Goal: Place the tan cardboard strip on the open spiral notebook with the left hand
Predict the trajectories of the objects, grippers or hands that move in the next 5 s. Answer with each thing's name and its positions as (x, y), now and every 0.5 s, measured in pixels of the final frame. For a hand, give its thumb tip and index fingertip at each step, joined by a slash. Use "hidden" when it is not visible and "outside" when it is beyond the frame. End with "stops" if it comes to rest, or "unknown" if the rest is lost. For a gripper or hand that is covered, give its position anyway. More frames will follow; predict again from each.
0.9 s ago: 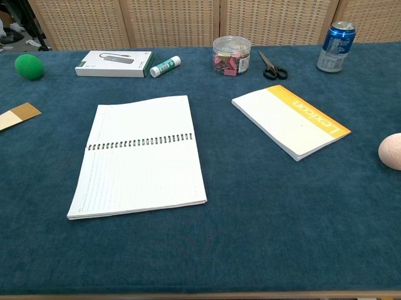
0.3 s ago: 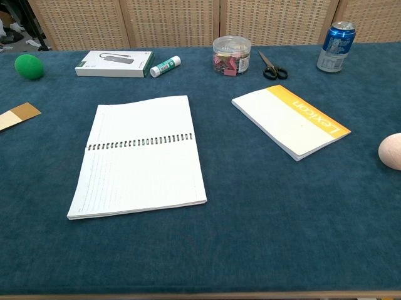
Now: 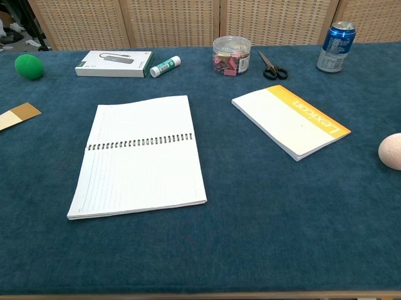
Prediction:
tan cardboard bookmark with tassel: (0, 127) (0, 127) (0, 127) (0, 128) (8, 133) (18, 146) stops
left robot hand: outside outside (9, 125)/(8, 86) (25, 133)/(27, 97) (38, 144)/(49, 104) (41, 171)/(66, 121) (26, 149)/(48, 94) outside (4, 162)/(8, 127) (9, 164)/(11, 133) (12, 165)/(14, 138)

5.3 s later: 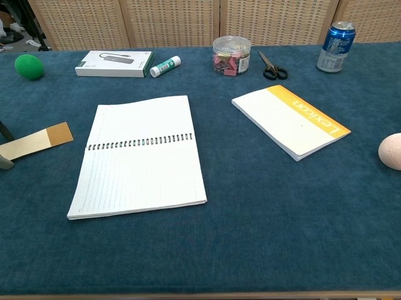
tan cardboard bookmark with tassel: (16, 148) (13, 145) (11, 141) (34, 123) (101, 132) (129, 144) (135, 150) (142, 151) (147, 153) stops
left robot hand: (13, 166)/(14, 141) (12, 163)/(12, 138) (9, 158)/(11, 133) (30, 141)/(35, 113) (93, 152)/(102, 119) (122, 164)/(130, 131) (129, 169)/(134, 137) (136, 170)/(141, 138) (141, 172)/(146, 140) (144, 173)/(149, 135) (131, 146)/(139, 86)

